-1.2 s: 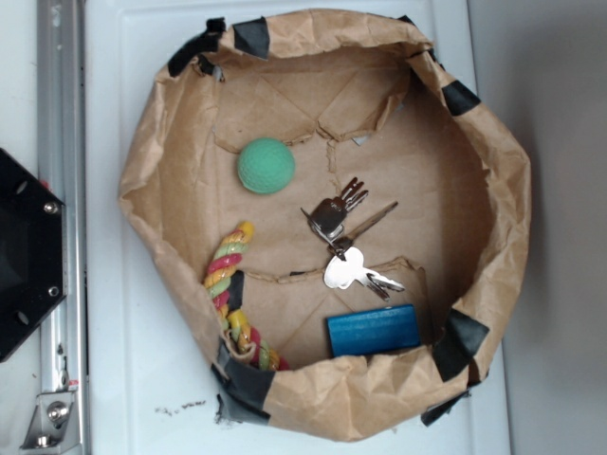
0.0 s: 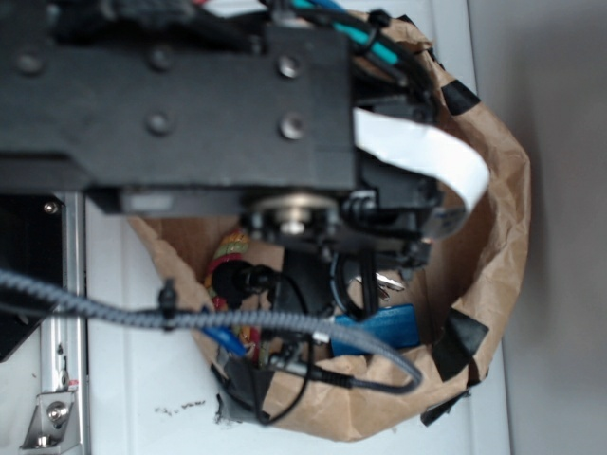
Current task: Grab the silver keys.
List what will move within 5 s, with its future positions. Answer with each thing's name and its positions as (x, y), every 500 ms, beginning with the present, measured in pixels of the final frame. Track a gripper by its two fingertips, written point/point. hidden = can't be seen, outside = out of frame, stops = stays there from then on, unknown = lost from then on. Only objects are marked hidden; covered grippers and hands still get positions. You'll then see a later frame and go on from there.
robot's right gripper: (347, 205)/(315, 314) (347, 204)/(316, 313) (351, 203)/(314, 307) (349, 170)/(297, 262) (332, 158)/(283, 240) (323, 187)/(274, 261) (322, 222)/(276, 294) (325, 225)/(283, 298) (321, 230)/(286, 292) (312, 248)/(298, 272) (313, 250)/(302, 270)

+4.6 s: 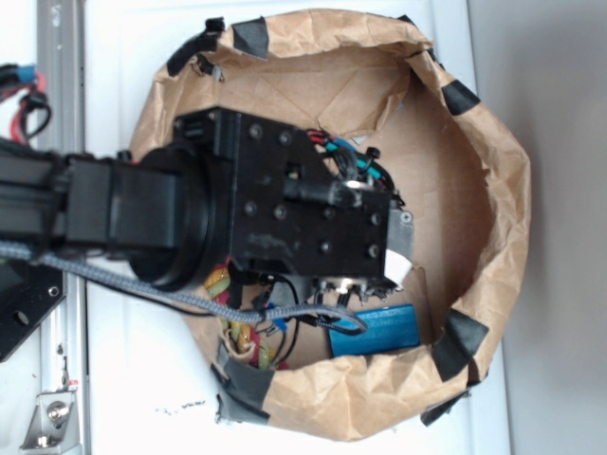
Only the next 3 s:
silver keys: (349, 241) (349, 241) hidden hidden (368, 159) hidden hidden
robot's right gripper: (313, 249)/(300, 271) (313, 250)/(301, 270) (335, 249)/(327, 273) (381, 190)/(377, 219) (334, 189)/(323, 220) (329, 216)/(318, 246) (352, 221)/(343, 251)

